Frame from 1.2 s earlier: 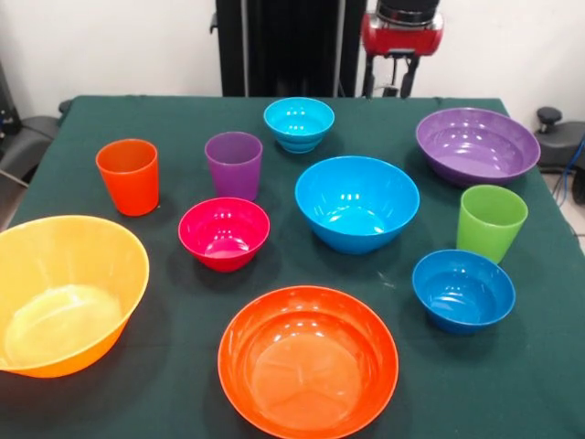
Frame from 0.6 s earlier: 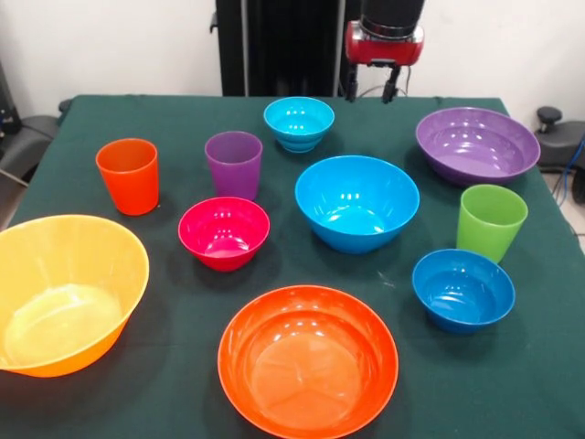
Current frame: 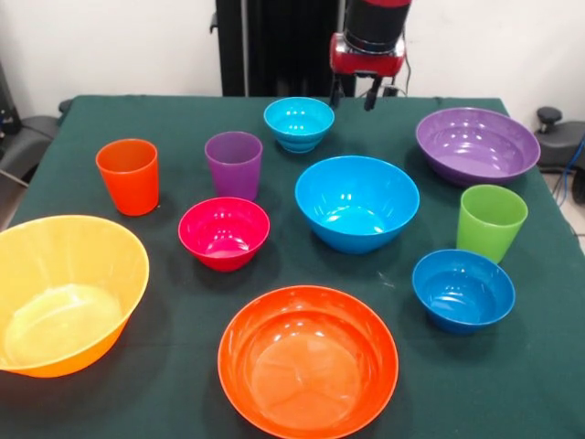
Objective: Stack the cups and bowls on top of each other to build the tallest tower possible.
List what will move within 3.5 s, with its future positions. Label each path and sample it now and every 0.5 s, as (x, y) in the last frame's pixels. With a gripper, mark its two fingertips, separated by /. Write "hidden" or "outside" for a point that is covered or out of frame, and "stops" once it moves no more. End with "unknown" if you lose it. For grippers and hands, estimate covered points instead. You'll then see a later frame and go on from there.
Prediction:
gripper: (367, 109)/(341, 107) (362, 114)/(337, 112) (359, 117)/(334, 115) (359, 132)/(333, 130) (357, 147)/(330, 145) (356, 150)/(328, 148) (362, 149)/(335, 148) (371, 151)/(343, 150)

